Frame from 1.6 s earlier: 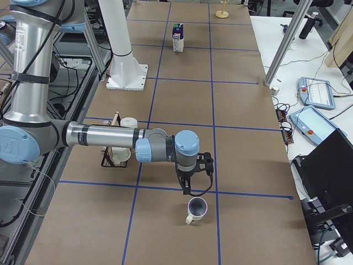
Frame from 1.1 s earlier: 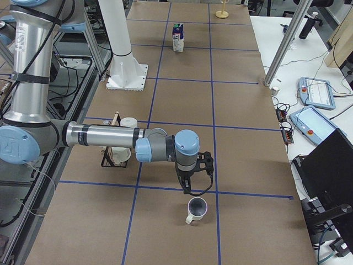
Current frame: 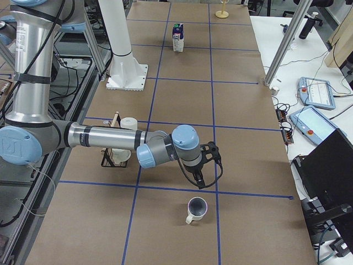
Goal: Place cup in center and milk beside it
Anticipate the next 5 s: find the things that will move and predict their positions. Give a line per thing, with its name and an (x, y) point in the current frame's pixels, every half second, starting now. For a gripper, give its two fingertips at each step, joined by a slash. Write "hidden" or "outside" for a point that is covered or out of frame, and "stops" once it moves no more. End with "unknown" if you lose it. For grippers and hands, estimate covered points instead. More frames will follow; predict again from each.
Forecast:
white mug with dark interior: (197, 210) (197, 210) (197, 210) (197, 210) (207, 181) (217, 152) (222, 121) (212, 91) (195, 79) (190, 76) (188, 76)
robot's right gripper: (195, 168)/(202, 185) (193, 183)/(199, 201) (193, 189)/(198, 205) (192, 198)/(196, 207) (198, 198)/(198, 198) (215, 167)/(215, 167) (222, 108)/(222, 109) (212, 82)/(212, 82) (196, 71)/(196, 72) (190, 68)/(190, 68) (190, 69)/(190, 70)

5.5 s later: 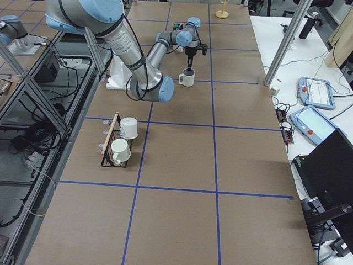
robot's left gripper: outside outside outside outside outside/(200, 1) (194, 14)/(191, 17) (185, 25)/(183, 29) (183, 27)/(181, 31) (182, 27)/(179, 32) (180, 30)/(178, 34) (180, 31)/(178, 33)
robot's right gripper: (189, 71)/(189, 71) (195, 61)/(195, 66) (218, 64)/(218, 73) (230, 105)/(236, 118) (208, 154)/(214, 172) (186, 177)/(190, 196) stops

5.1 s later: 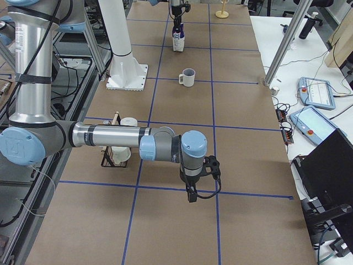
blue and white milk carton: (178, 38) (181, 41) (187, 48) (191, 54) (192, 59) (191, 61) stops
robot's left gripper: (180, 31)/(178, 33) (182, 32)/(181, 34) (189, 39)/(189, 42) (193, 46)/(193, 49) (193, 51)/(193, 54) (193, 53)/(193, 56) (191, 54)/(191, 57) (192, 49)/(191, 55) (196, 39)/(194, 46) (207, 23)/(204, 29) (211, 2)/(206, 8)

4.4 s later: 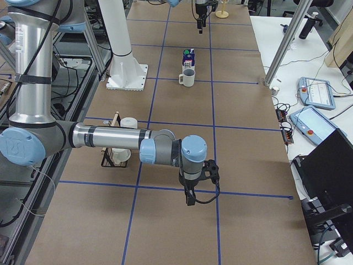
robot's left gripper: (205, 27)/(201, 34) (211, 7)/(207, 14) outside/(201, 1) outside outside outside outside stops
robot's right gripper: (185, 182)/(189, 202) (185, 183)/(188, 203) (185, 183)/(188, 203) (185, 183)/(188, 203) (185, 182)/(189, 202) (184, 181)/(188, 201) (183, 183)/(186, 203) (184, 181)/(188, 201) (186, 178)/(189, 197) (187, 175)/(191, 194) (189, 171)/(191, 191)

